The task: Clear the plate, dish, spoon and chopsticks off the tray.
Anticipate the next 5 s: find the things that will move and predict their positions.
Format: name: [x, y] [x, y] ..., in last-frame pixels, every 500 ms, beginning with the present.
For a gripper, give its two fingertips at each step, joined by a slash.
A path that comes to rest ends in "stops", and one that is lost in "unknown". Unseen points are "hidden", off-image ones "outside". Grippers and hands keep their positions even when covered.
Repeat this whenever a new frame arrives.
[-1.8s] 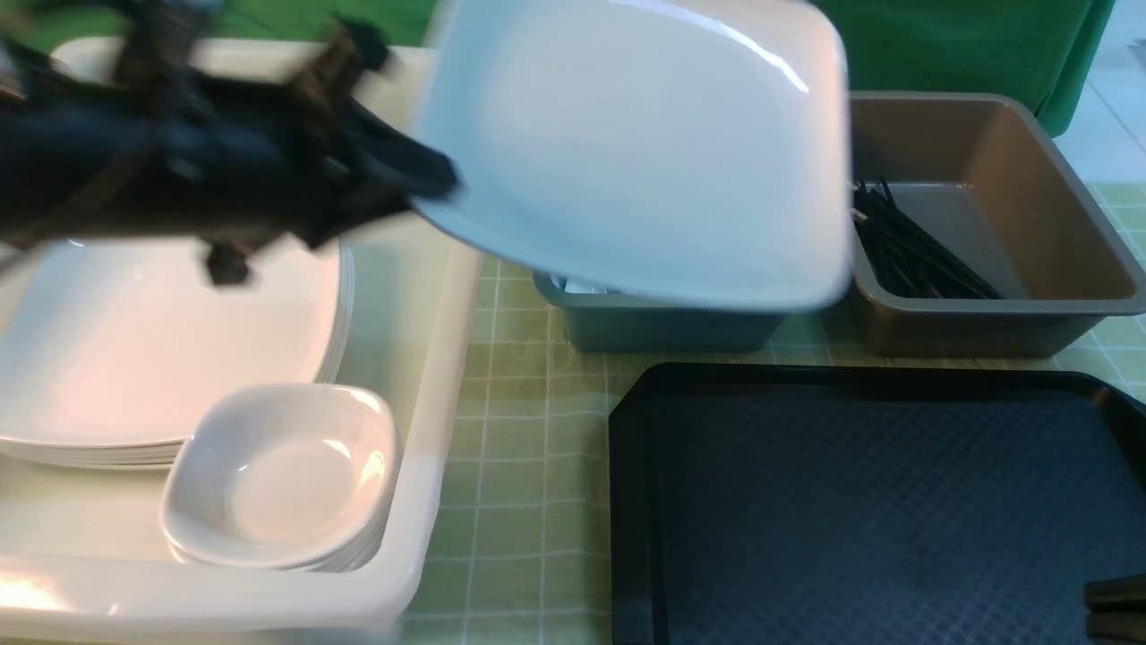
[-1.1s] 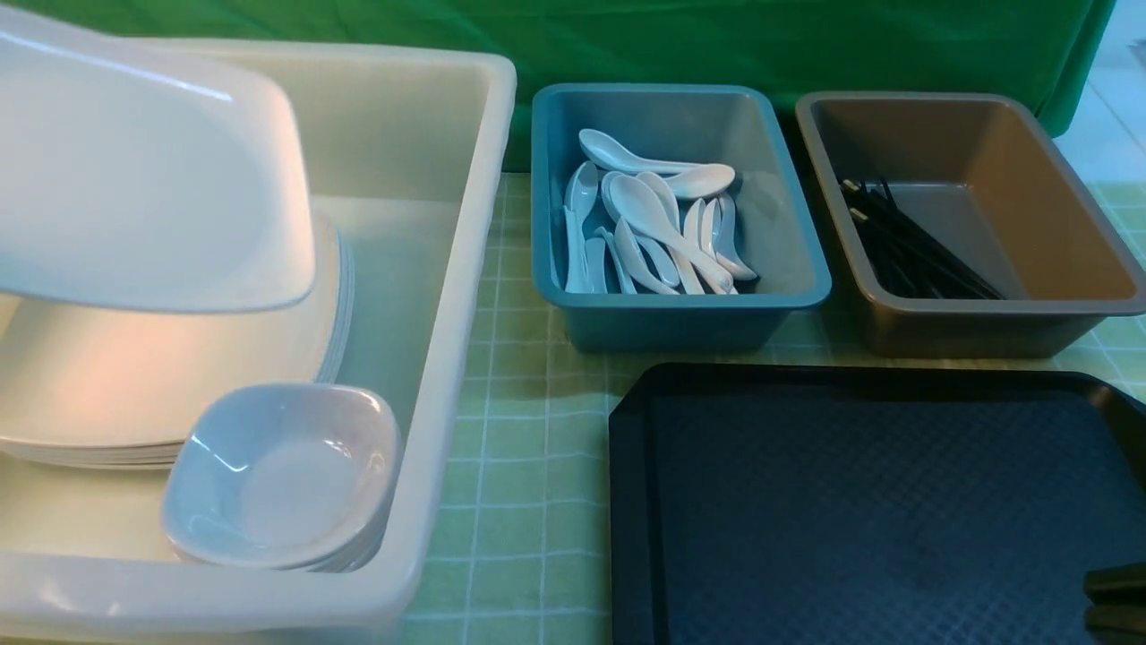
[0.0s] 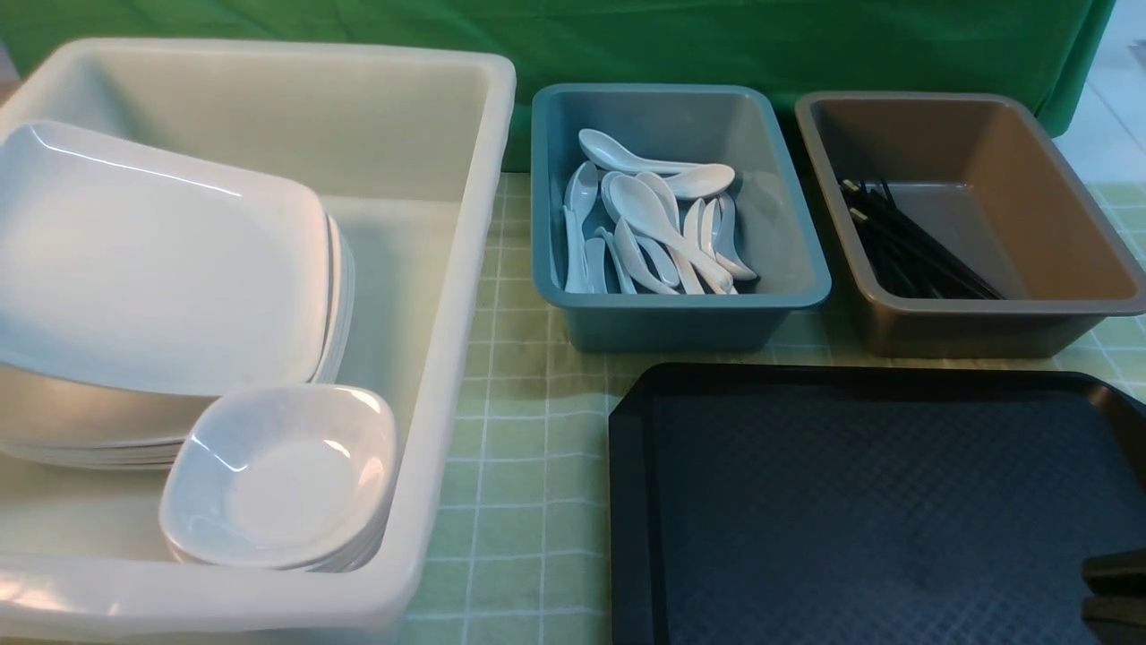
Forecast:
white square plate: [147, 265] [148, 273] [150, 291] [168, 317] stops
robot's left gripper: outside outside outside outside outside [229, 289]/[229, 289] [254, 284]/[254, 284] [255, 290]/[255, 290] [257, 296]/[257, 296] [258, 257]/[258, 257] [241, 251]/[241, 251]
robot's right gripper: outside outside outside outside outside outside [1143, 570]/[1144, 569] outside outside outside outside/[1089, 634]

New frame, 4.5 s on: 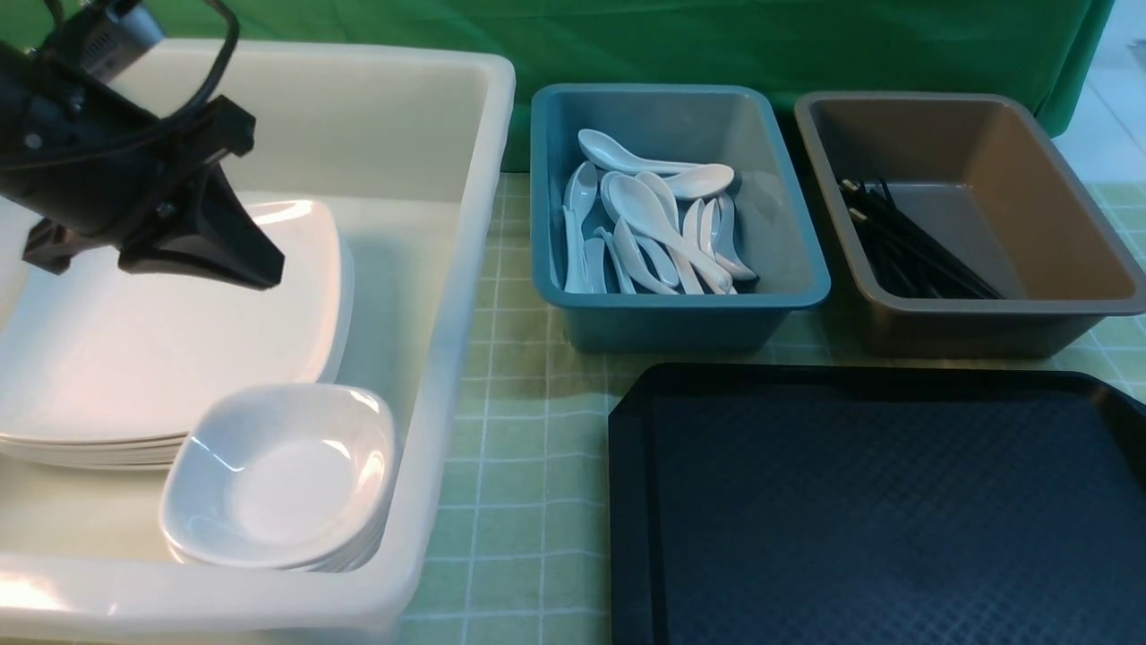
robot's left gripper: [258, 257]/[258, 257] [241, 251]/[241, 251] [225, 260]/[225, 260] [224, 270]/[224, 270] [152, 369]/[152, 369] [58, 422]/[58, 422] outside outside outside stops
robot's right gripper: outside outside/[1089, 634] outside outside stops

